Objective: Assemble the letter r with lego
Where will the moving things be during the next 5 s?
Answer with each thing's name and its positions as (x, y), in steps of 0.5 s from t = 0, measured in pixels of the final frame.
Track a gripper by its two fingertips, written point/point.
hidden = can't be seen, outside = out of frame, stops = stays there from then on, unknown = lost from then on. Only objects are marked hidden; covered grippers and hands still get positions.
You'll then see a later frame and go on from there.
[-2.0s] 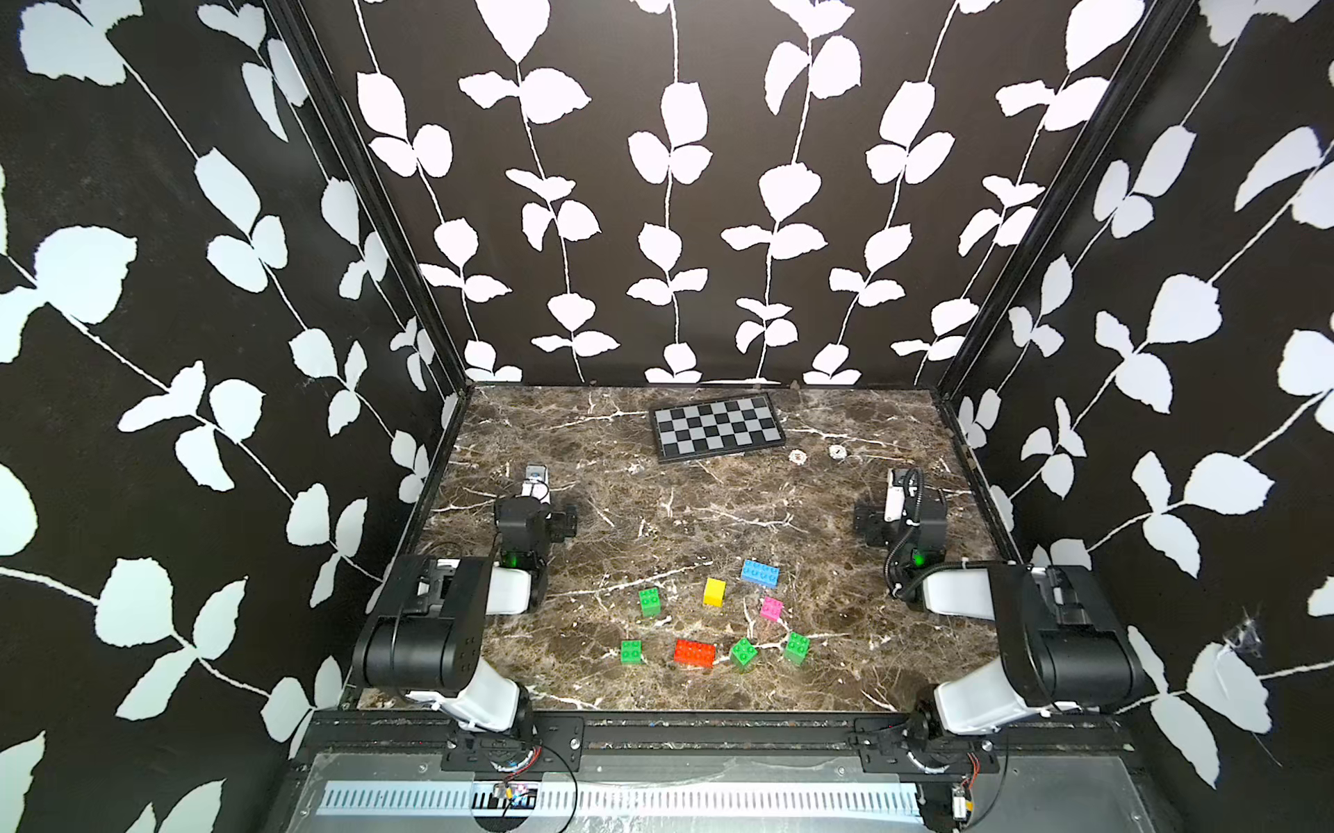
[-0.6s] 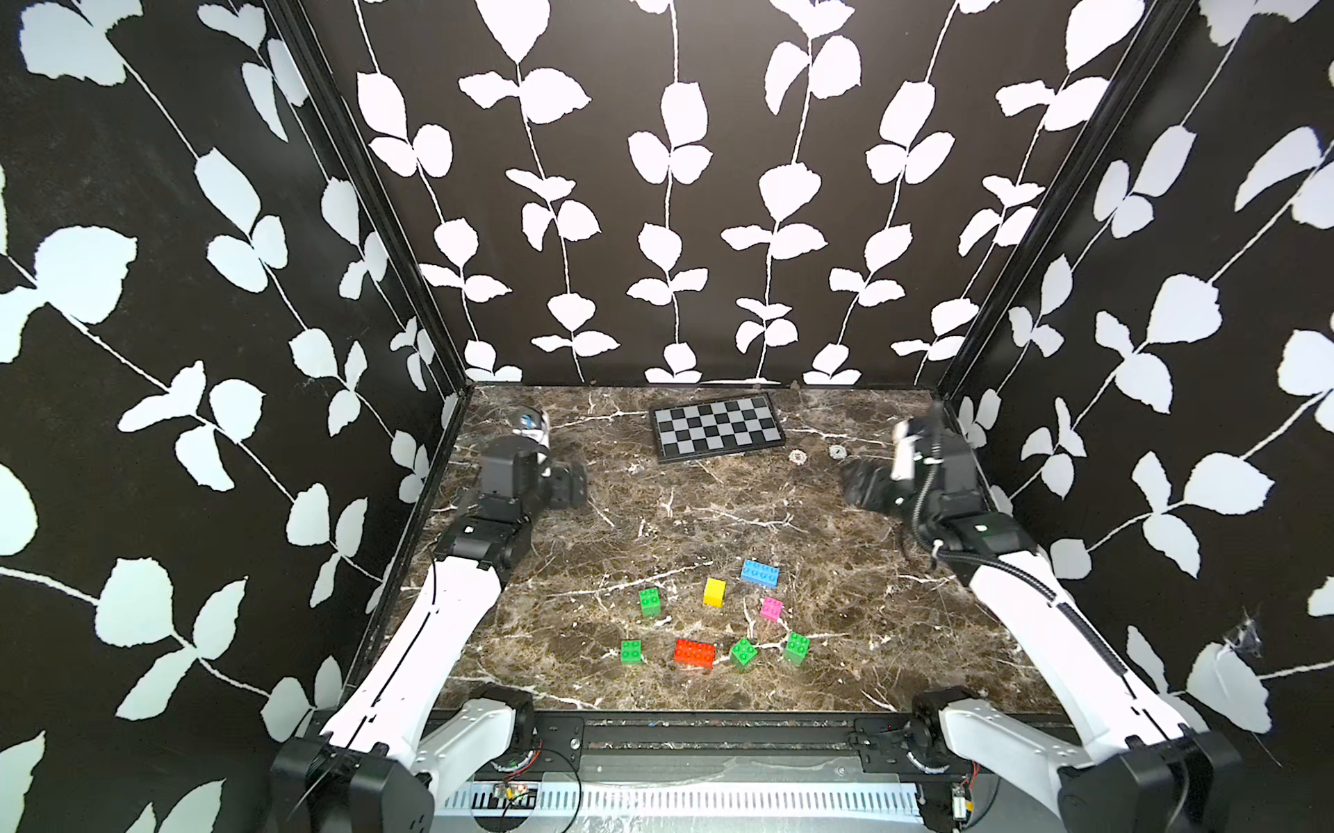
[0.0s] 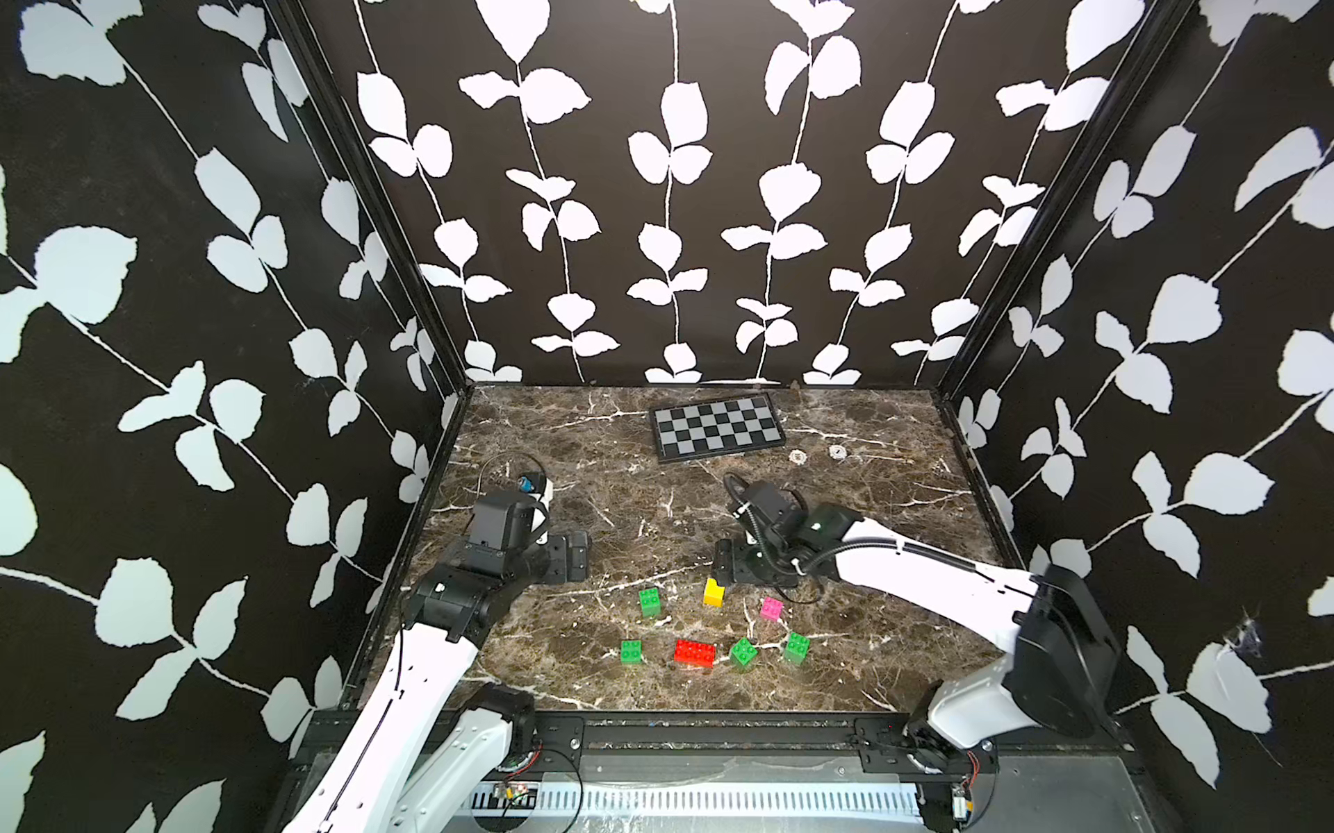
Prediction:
yellow lego brick: (713, 594) (713, 594) (713, 594) (713, 594) (712, 594) (706, 589) (681, 571) (659, 583) (650, 591) stops
robot's left gripper: (533, 544)/(588, 544) (539, 552)/(594, 553) (543, 552)/(596, 555) (544, 551)/(598, 554) (547, 551)/(600, 555) (548, 552)/(601, 556) (532, 564)/(588, 562) (524, 576)/(581, 573) (517, 587)/(575, 584) stops
robot's right gripper: (713, 571)/(755, 576) (689, 573)/(729, 578) (695, 584)/(728, 589) (697, 588)/(723, 592) (699, 589)/(717, 591) (701, 589)/(716, 590) (663, 563)/(678, 562) (641, 584)/(656, 581) stops

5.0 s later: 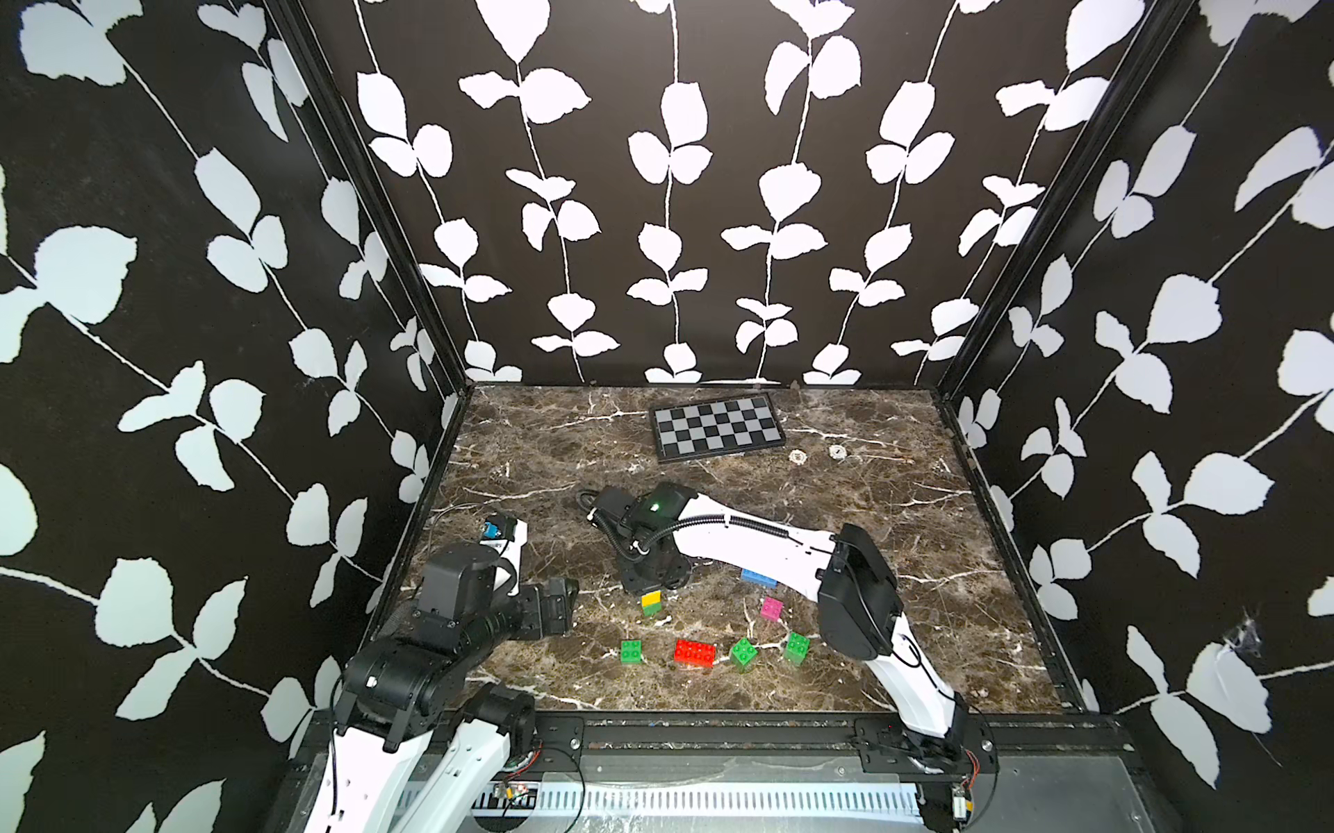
robot's left gripper: (519, 588)/(576, 586) (517, 589)/(574, 586) (510, 600)/(568, 595) (510, 605)/(567, 597) (524, 610)/(579, 603) (529, 611)/(584, 606) (531, 608)/(586, 603) (542, 601)/(594, 592) stops
robot's right gripper: (639, 591)/(654, 588) (641, 591)/(654, 585) (637, 590)/(649, 581) (639, 592)/(650, 581) (641, 590)/(652, 580) (639, 600)/(659, 587) (636, 586)/(666, 569) (723, 572)/(751, 555) (741, 570)/(765, 552) (745, 580)/(767, 565) (750, 583)/(768, 572)

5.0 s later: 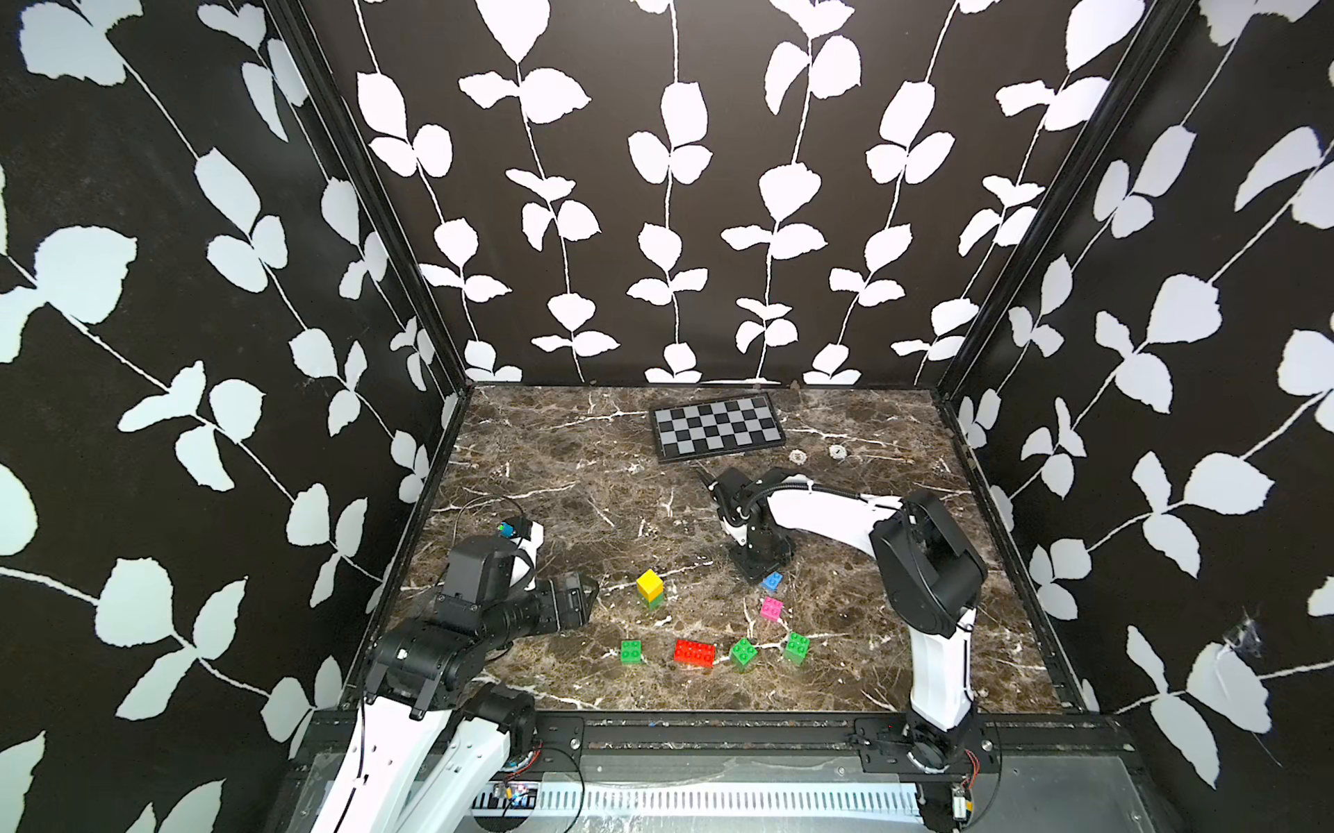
long blue lego brick: (765, 575) (780, 585) (775, 583) (773, 584) (773, 588) (776, 592) (777, 595) (776, 596) (767, 595) (743, 583) (722, 571)
pink lego brick: (771, 608) (769, 612) (769, 612) (769, 612) (769, 612) (769, 614) (770, 614) (771, 614) (767, 612) (748, 599) (727, 588)
robot's left gripper: (545, 597)/(596, 587) (547, 596)/(598, 587) (586, 584)/(635, 597) (593, 577)/(641, 594) (594, 577)/(641, 595) (595, 577)/(642, 595) (595, 577)/(642, 595) (595, 577)/(642, 595) (593, 576)/(641, 594) (588, 572)/(637, 590) (583, 570)/(633, 587)
robot's right gripper: (750, 582)/(768, 572) (770, 584)/(782, 582) (762, 583)/(775, 587) (764, 579)/(778, 583) (764, 583)/(777, 587) (765, 587)/(779, 591) (768, 590)/(781, 594) (768, 590)/(781, 594) (766, 586)/(779, 590) (743, 576)/(757, 578) (710, 564)/(723, 562)

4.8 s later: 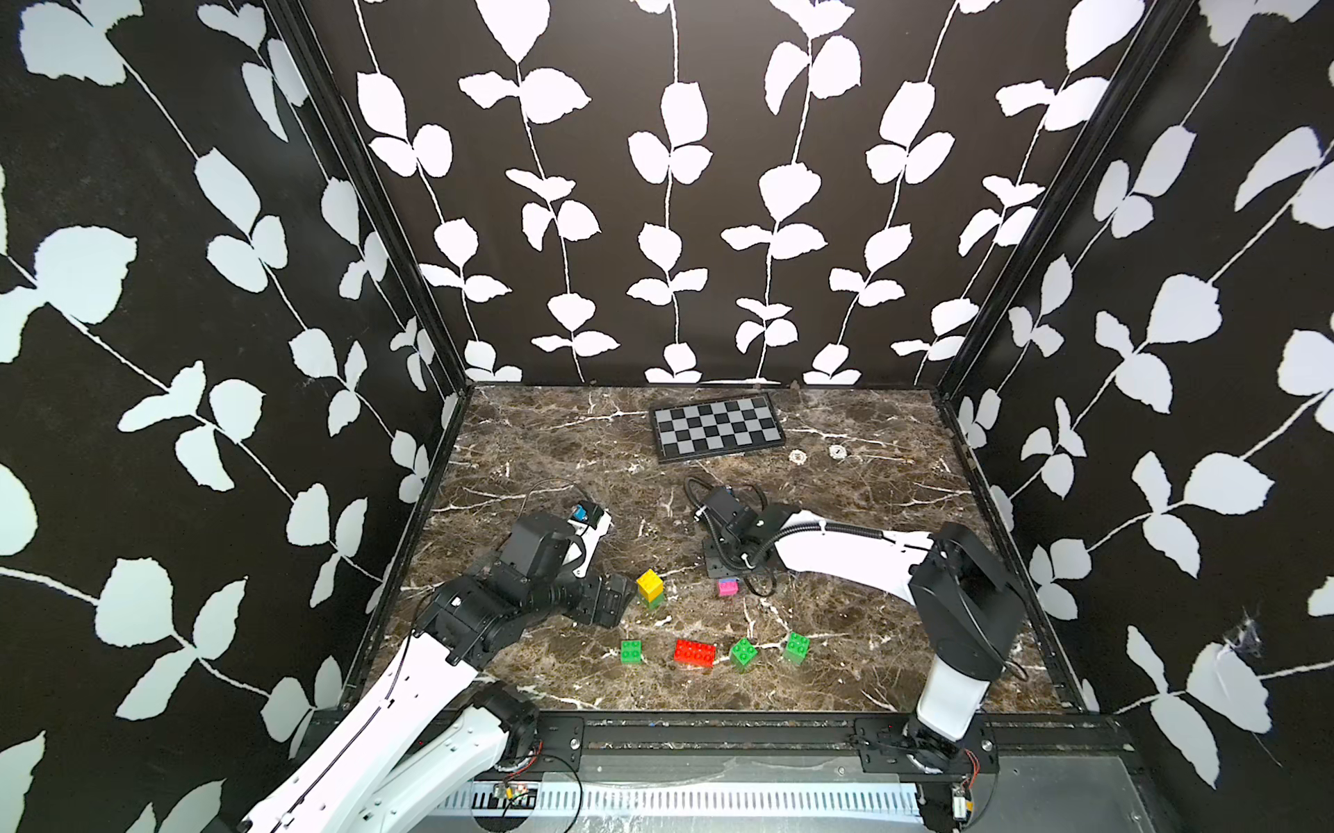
long blue lego brick: (723, 571) (721, 571) (721, 571) (722, 572) (723, 574) (725, 576) (727, 576) (729, 574) (709, 548) (663, 583) (659, 583)
robot's right gripper: (715, 561)/(728, 560) (708, 565)/(720, 562) (709, 575)/(729, 566) (707, 576)/(736, 563) (715, 587)/(741, 576) (719, 588)/(739, 579) (718, 584)/(736, 577) (721, 580)/(733, 575) (705, 563)/(717, 555) (664, 596)/(676, 585) (661, 600)/(673, 590)

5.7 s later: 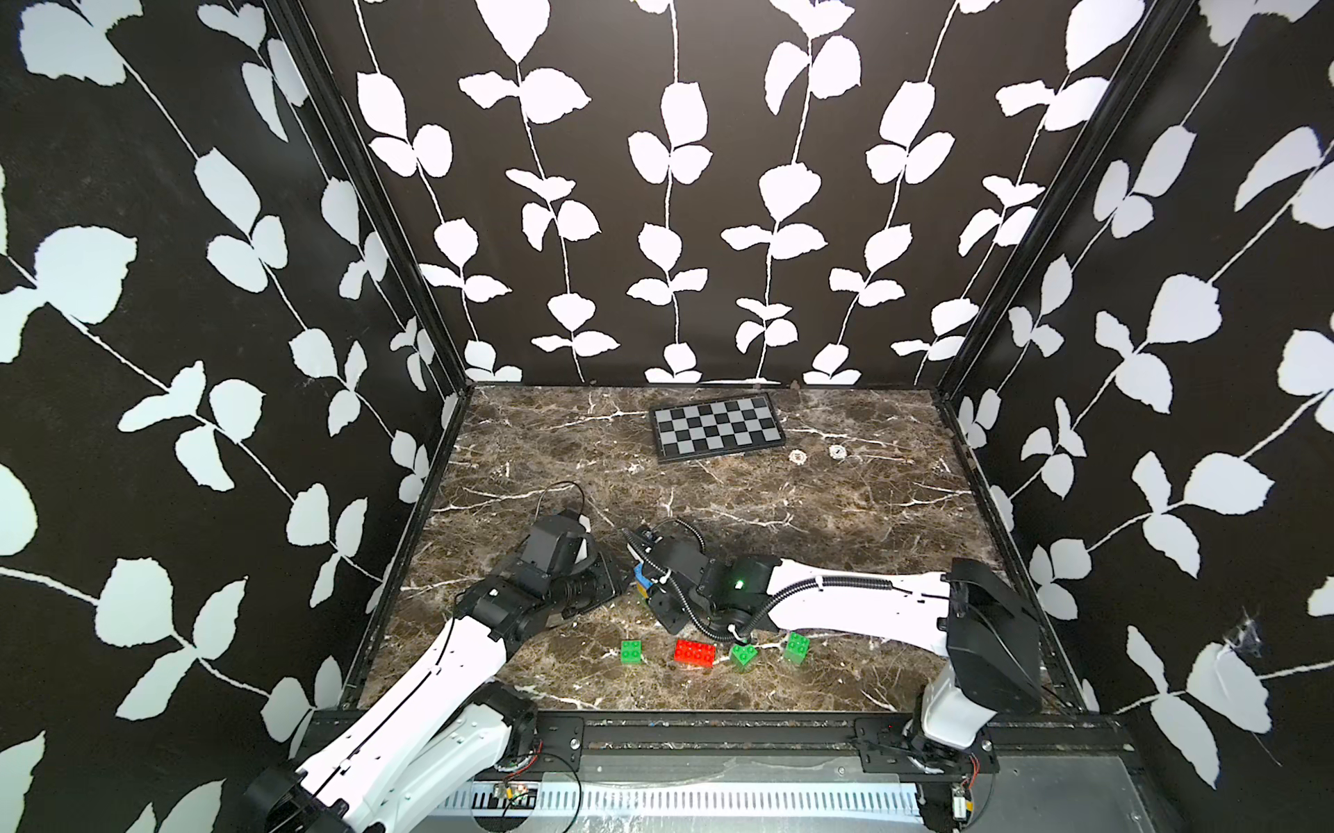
robot's left gripper: (615, 582)/(632, 573) (630, 580)/(638, 574) (636, 576)/(641, 572) (647, 568)/(647, 568) stops

